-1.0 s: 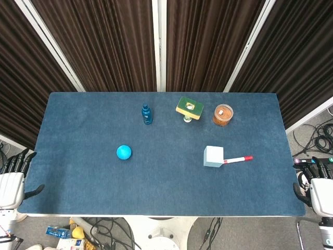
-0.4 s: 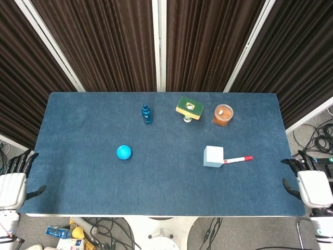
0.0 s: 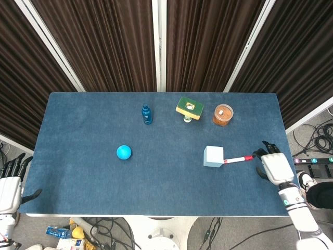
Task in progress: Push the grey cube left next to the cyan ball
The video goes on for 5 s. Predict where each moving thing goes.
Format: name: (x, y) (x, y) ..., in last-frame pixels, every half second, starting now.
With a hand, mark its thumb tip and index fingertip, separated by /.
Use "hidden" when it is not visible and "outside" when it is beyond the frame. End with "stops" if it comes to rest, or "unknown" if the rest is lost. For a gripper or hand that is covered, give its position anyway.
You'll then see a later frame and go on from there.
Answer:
pale grey cube: (213, 156) (213, 156) (213, 156) (213, 156) (213, 156) (197, 156) (179, 157) (168, 159) (150, 161) (142, 162) (139, 162)
white marker with red cap: (238, 159) (238, 159) (238, 159) (238, 158) (240, 157) (221, 155) (203, 155) (192, 156) (180, 157) (188, 156) (204, 159)
right robot hand: (258, 168)/(253, 155) (245, 165)/(240, 153) (238, 162)/(235, 154) (236, 160)/(234, 154) (242, 159)/(240, 153) (222, 157)/(219, 150) (205, 157)/(202, 150) (195, 158)/(191, 151) (183, 159)/(178, 151) (192, 158)/(186, 150) (209, 161)/(202, 149)

